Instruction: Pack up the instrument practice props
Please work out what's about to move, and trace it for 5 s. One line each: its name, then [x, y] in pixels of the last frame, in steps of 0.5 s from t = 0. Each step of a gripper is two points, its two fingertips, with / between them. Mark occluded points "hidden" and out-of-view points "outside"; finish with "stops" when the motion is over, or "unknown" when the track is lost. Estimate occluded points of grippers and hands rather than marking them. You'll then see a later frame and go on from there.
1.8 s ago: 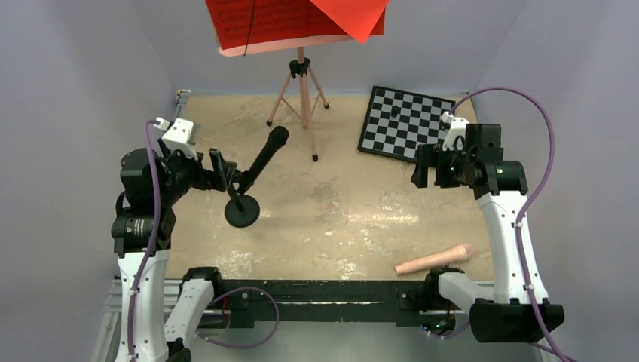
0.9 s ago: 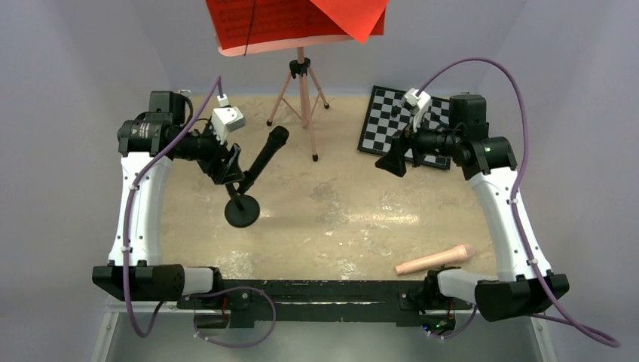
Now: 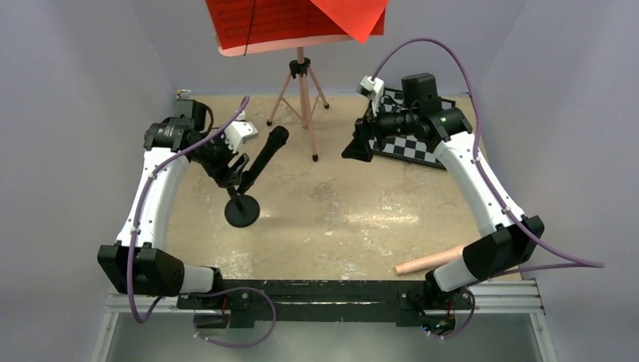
black microphone: [263, 160] [263, 160] [263, 160] [267, 160] [275, 162] [303, 169] [331, 177] [337, 177] stops
black round-base microphone stand: [241, 201] [241, 201] [241, 201] [243, 201] [249, 201] [272, 206] [295, 210] [301, 211] stops
robot's left gripper: [228, 164]/[240, 182] [242, 154]/[255, 171] [215, 175]/[229, 193] [231, 185]/[235, 193] [242, 186]/[244, 191] [285, 193]/[286, 200] [301, 194]/[302, 200] [298, 192]/[300, 202] [290, 190]/[296, 215] [294, 152]/[298, 180] [304, 170]/[305, 194]
robot's right gripper: [343, 154]/[354, 135] [345, 156]/[356, 136] [349, 162]/[360, 142] [355, 166]/[366, 145] [359, 171]/[372, 149] [372, 177]/[386, 156] [381, 184]/[396, 164] [381, 185]/[395, 166] [379, 185]/[392, 165] [376, 177]/[387, 157] [372, 181]/[383, 159]

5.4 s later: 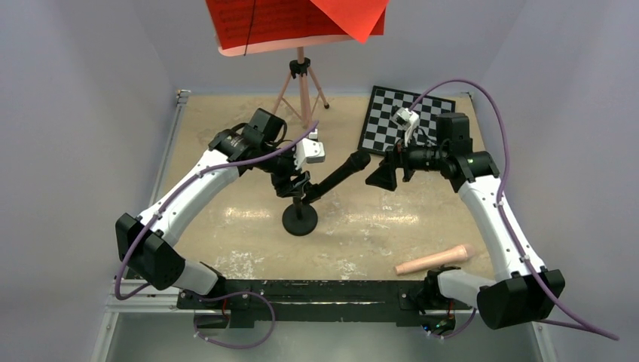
black microphone: [337, 177] [337, 176] [337, 176] [337, 176] [337, 176] [337, 176] [337, 176] [338, 175] [347, 176] [354, 172] [359, 168]
robot's left gripper: [301, 175]/[304, 194] [302, 180]/[304, 196] [302, 180]/[305, 195] [301, 179]/[305, 198] [303, 175]/[308, 193] [306, 177]/[309, 189] [307, 177]/[309, 190] [308, 185]/[310, 196] [307, 187]/[309, 199] [307, 190]/[309, 202] [304, 182]/[310, 209]
robot's right gripper: [366, 180]/[379, 165] [356, 173]/[366, 162] [346, 168]/[356, 159] [348, 165]/[354, 161] [348, 166]/[354, 161] [348, 166]/[354, 161] [348, 166]/[354, 161] [348, 166]/[354, 162] [350, 166]/[356, 161] [369, 152]/[378, 149] [370, 151]/[378, 148]

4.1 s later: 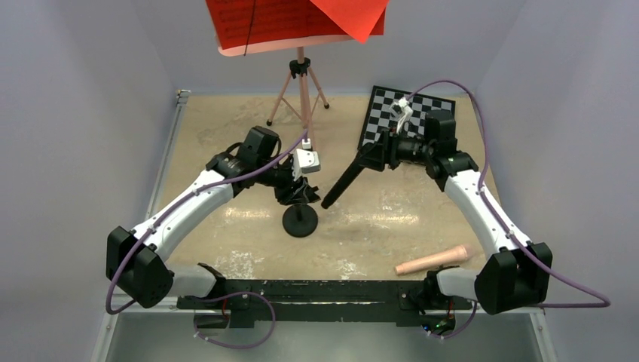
black microphone: [349, 176] [355, 171] [361, 166] [366, 156] [355, 148] [349, 145] [312, 139] [237, 167] [203, 192] [190, 206] [186, 213]
robot's left gripper: [306, 189]/[309, 201] [307, 190]/[309, 202] [304, 182]/[310, 209] [303, 149]/[313, 180] [347, 130]/[354, 161] [353, 146]/[356, 158] [320, 136]/[325, 146] [227, 168]/[237, 172] [201, 191]/[210, 194] [183, 210]/[193, 212] [181, 216]/[191, 219]
robot's right gripper: [357, 161]/[364, 157] [369, 153]/[378, 150] [370, 151]/[378, 148] [375, 146]/[383, 139] [369, 135]/[373, 127] [363, 135]/[367, 127] [370, 142]/[382, 130] [370, 148]/[385, 138] stops

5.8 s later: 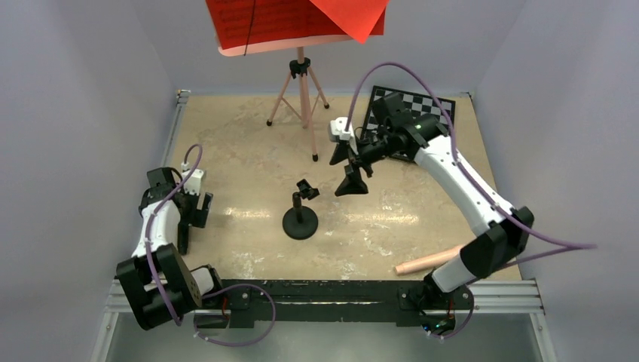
black round-base microphone stand: [301, 214] [301, 214] [301, 214] [318, 207] [357, 194] [396, 191] [434, 189] [457, 186] stops
robot's left gripper: [176, 216]/[203, 222] [176, 222]/[205, 226] [172, 219]/[202, 222] [171, 216]/[202, 219] [194, 204]/[222, 211] [198, 202]/[225, 209] [201, 201]/[228, 208] [202, 195]/[229, 203] [205, 170]/[234, 176] [171, 50]/[210, 65] [182, 25]/[209, 34]
robot's right gripper: [336, 194]/[331, 165] [314, 203]/[305, 176] [305, 201]/[299, 180] [312, 200]/[308, 188] [362, 180]/[366, 168] [419, 167]/[430, 161] [467, 165]/[480, 165] [464, 168]/[484, 170] [467, 152]/[498, 151] [388, 138]/[404, 108] [312, 96]/[321, 71]

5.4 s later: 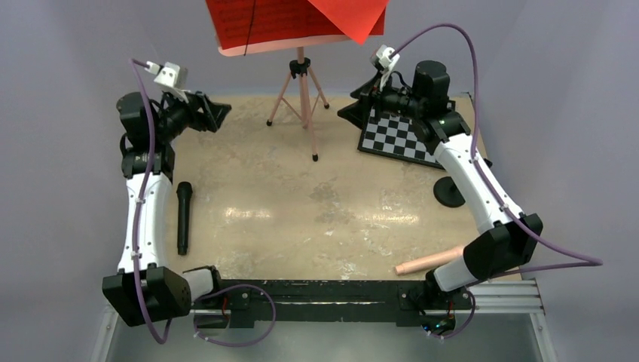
pink tripod music stand with red sheets: [299, 55] [299, 55] [299, 55] [299, 56] [303, 60] [307, 68] [310, 75] [314, 82] [319, 83] [325, 82] [329, 82]
robot's left gripper: [208, 98]/[230, 105] [259, 114]/[272, 120] [264, 112]/[278, 115] [262, 116]/[277, 119] [261, 121]/[276, 124] [260, 132]/[276, 134] [259, 141]/[274, 143] [257, 142]/[273, 145] [255, 148]/[272, 152] [219, 152]/[241, 155] [205, 132]/[230, 146]
robot's right gripper: [337, 113]/[349, 95] [322, 124]/[335, 115] [297, 109]/[309, 100] [302, 105]/[304, 103] [305, 113]/[307, 112] [308, 126]/[310, 125] [311, 139]/[312, 138] [315, 151]/[317, 149] [311, 165]/[322, 154] [345, 181]/[358, 162] [364, 195]/[375, 167]

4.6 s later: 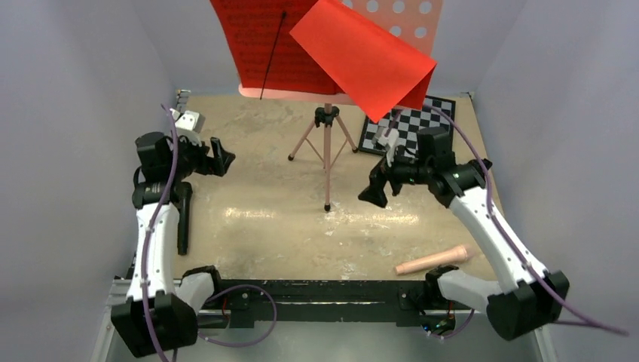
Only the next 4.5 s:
robot's left gripper: [209, 148]/[233, 155] [208, 127]/[232, 140] [199, 88]/[222, 105] [195, 47]/[217, 51] [220, 67]/[240, 74] [221, 87]/[243, 96] [186, 81]/[213, 97] [183, 55]/[211, 76] [207, 47]/[230, 69] [215, 50]/[236, 72]
robot's right gripper: [358, 196]/[370, 173] [362, 190]/[375, 165] [378, 208]/[391, 181] [381, 137]/[398, 125] [386, 111]/[404, 104] [391, 138]/[412, 124] [363, 156]/[372, 124] [294, 138]/[304, 104] [260, 107]/[278, 79] [252, 116]/[263, 82]

